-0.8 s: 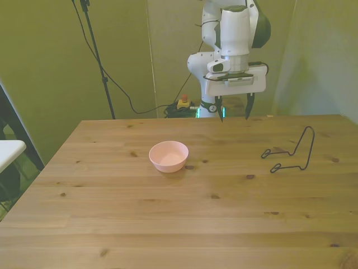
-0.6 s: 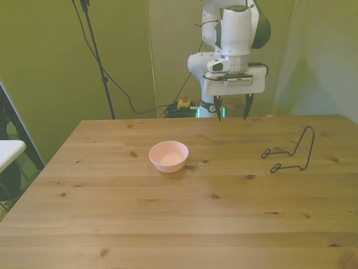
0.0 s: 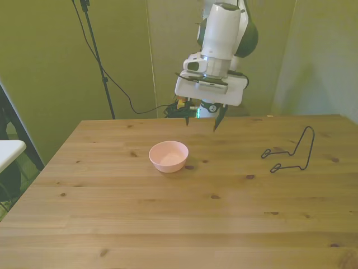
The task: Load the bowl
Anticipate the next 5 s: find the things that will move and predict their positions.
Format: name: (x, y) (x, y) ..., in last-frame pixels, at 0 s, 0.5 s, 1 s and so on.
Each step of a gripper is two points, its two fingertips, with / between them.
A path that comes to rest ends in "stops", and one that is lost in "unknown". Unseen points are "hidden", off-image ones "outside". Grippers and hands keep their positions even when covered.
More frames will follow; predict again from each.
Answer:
pink bowl: (169, 156) (169, 156) (169, 156) (168, 156) (167, 156) (171, 154) (208, 142) (249, 131) (269, 127) (278, 130) (287, 135)
gripper: (189, 124)/(213, 128) (179, 144)/(203, 151) (175, 156)/(198, 163) (175, 158)/(192, 163) (179, 159)/(187, 162) (185, 160)/(186, 160) (221, 136)/(221, 136) (269, 124)/(269, 124) (283, 116)/(283, 116) (292, 117)/(292, 117) (299, 120)/(299, 120)

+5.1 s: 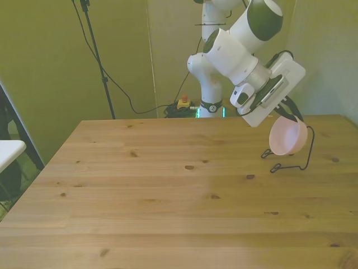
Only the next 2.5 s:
pink bowl: (288, 135) (292, 140) (291, 142) (291, 144) (291, 146) (291, 147)
gripper: (300, 120)/(300, 120) (302, 125)/(302, 125) (301, 127)/(301, 127) (300, 129)/(300, 129) (300, 130)/(300, 130) (297, 131)/(303, 125)

